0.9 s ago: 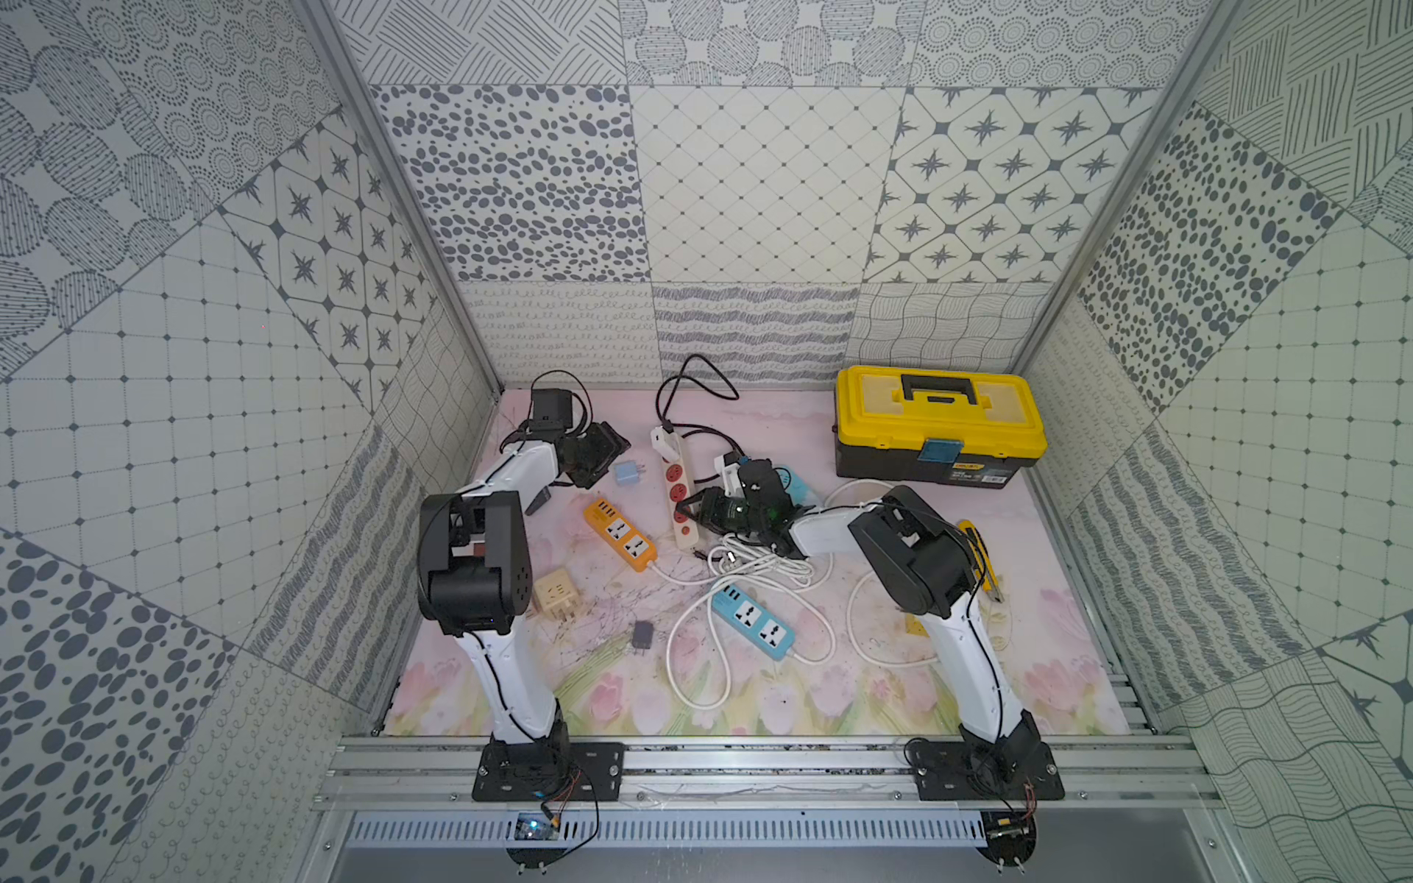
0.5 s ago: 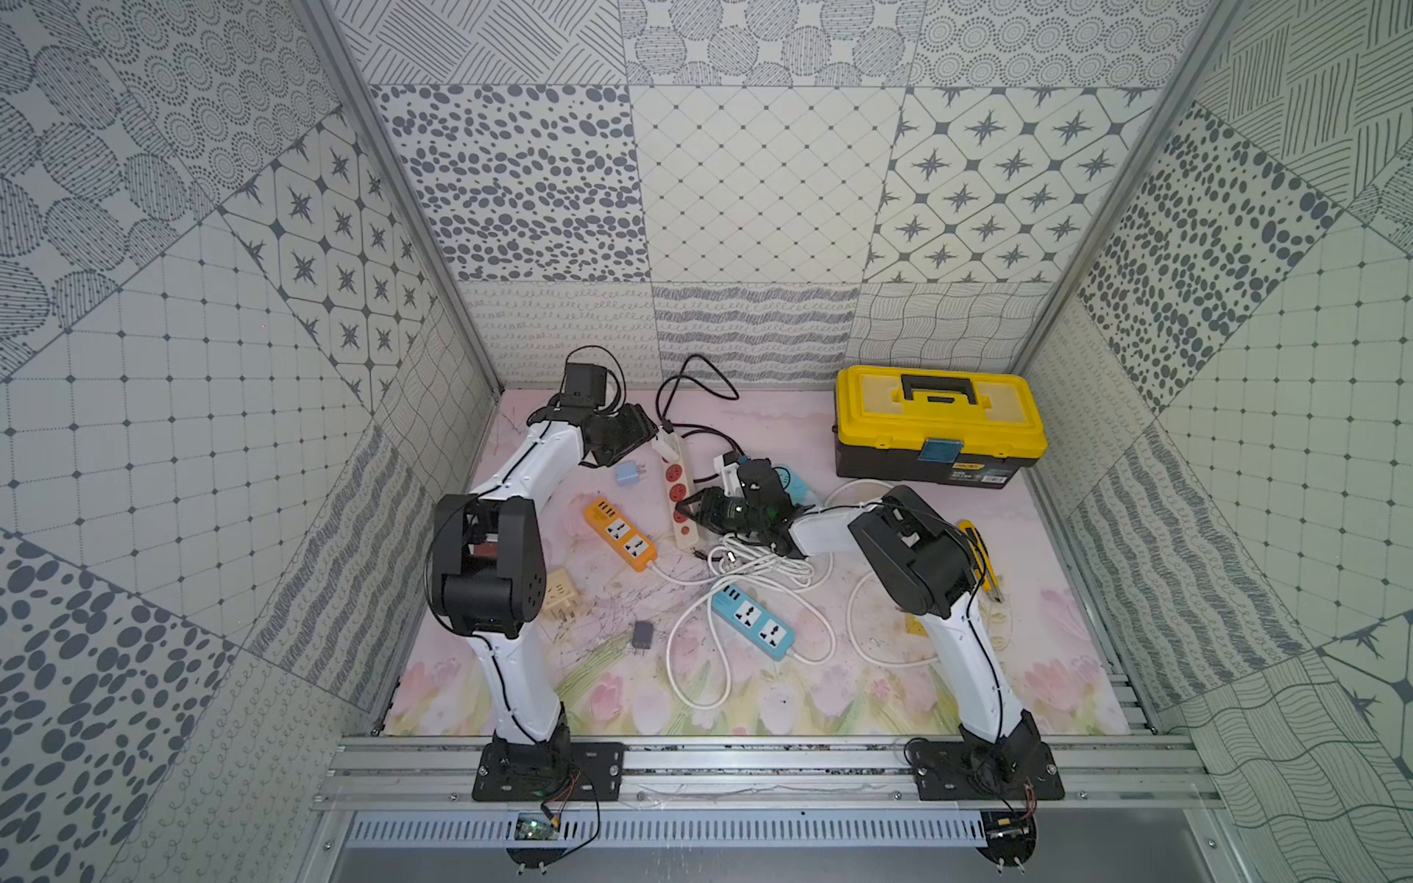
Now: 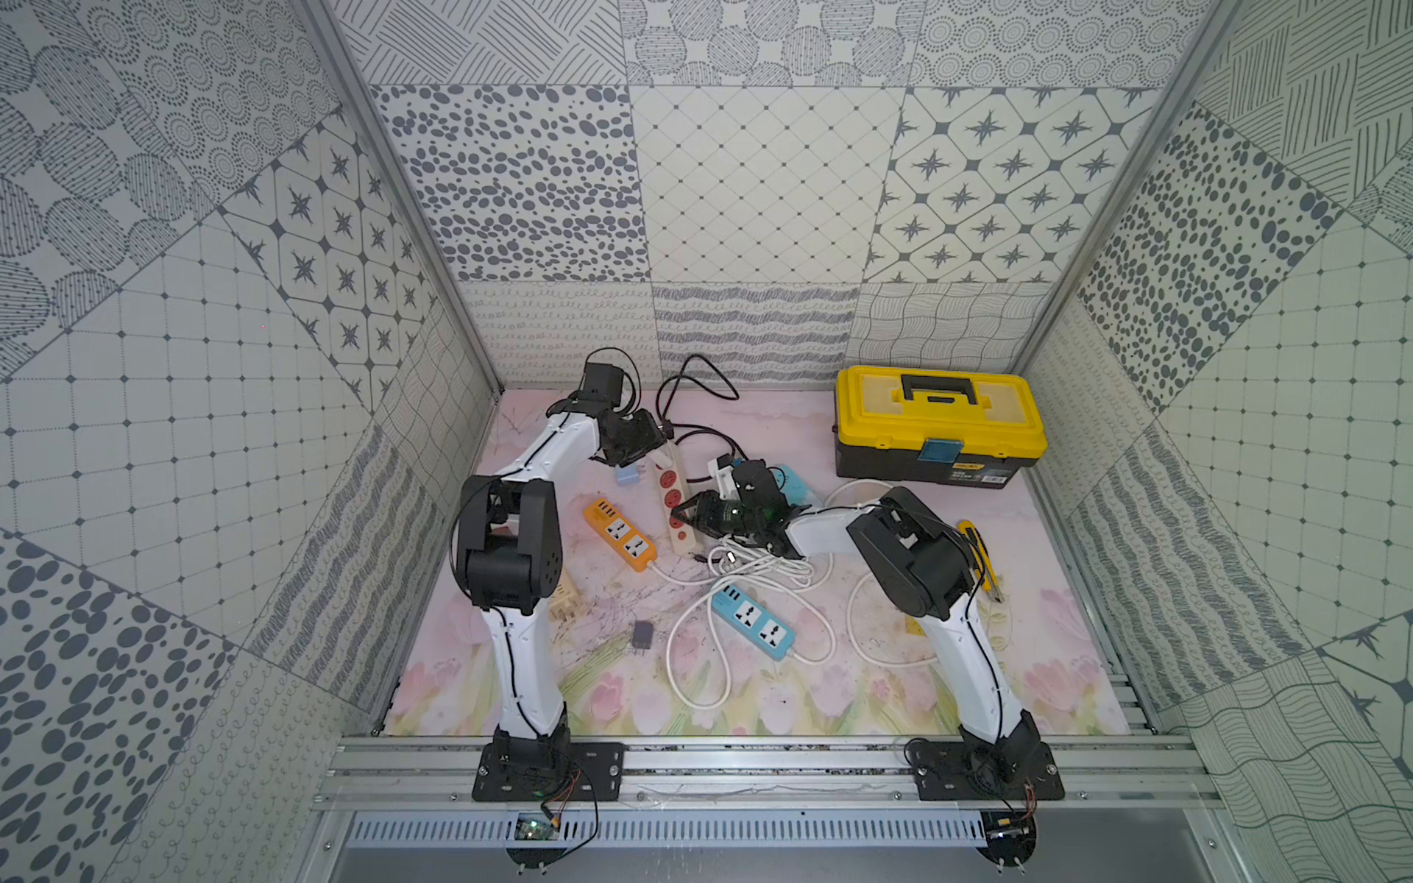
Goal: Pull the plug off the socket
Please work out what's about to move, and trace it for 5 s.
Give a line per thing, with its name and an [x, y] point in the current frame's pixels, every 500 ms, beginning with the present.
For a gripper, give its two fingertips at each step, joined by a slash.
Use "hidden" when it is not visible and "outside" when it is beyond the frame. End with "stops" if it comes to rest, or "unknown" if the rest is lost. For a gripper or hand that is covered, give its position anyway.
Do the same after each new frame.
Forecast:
white plug adapter: [658, 450] [658, 453] [657, 455] [652, 457] [654, 458] [657, 454] [654, 457] [647, 466] [647, 468] [627, 457] [602, 448]
robot's left gripper: [646, 452]/[667, 440] [655, 457]/[666, 450] [653, 457]/[664, 451] [651, 452]/[662, 445] [648, 461]/[658, 453] [649, 463]/[659, 455] [645, 458]/[656, 451] [640, 466]/[651, 458] [640, 467]/[649, 458] [634, 455]/[645, 447] [598, 445]/[606, 435]

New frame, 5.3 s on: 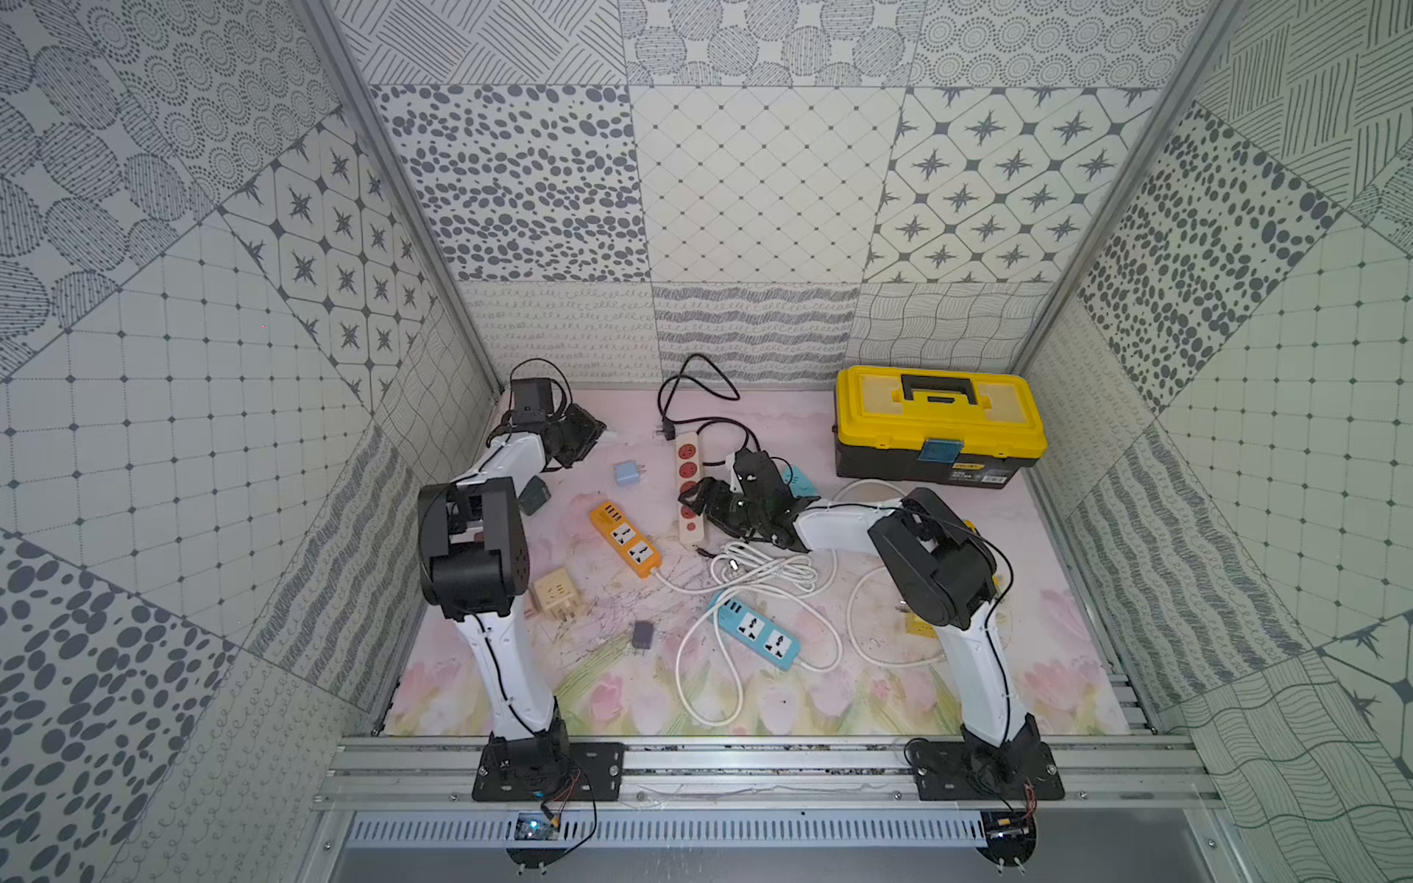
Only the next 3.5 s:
robot's left gripper: [598, 437]/[605, 426] [597, 442]/[604, 431] [589, 452]/[600, 434] [564, 463]/[593, 426] [592, 486]/[635, 468] [601, 515]/[650, 516] [590, 524]/[638, 526] [585, 516]/[634, 517]
robot's right gripper: [681, 497]/[706, 513] [697, 480]/[736, 492] [711, 490]/[753, 499] [807, 476]/[853, 488] [891, 480]/[949, 484] [900, 507]/[953, 507] [899, 500]/[951, 500] [904, 497]/[956, 499]

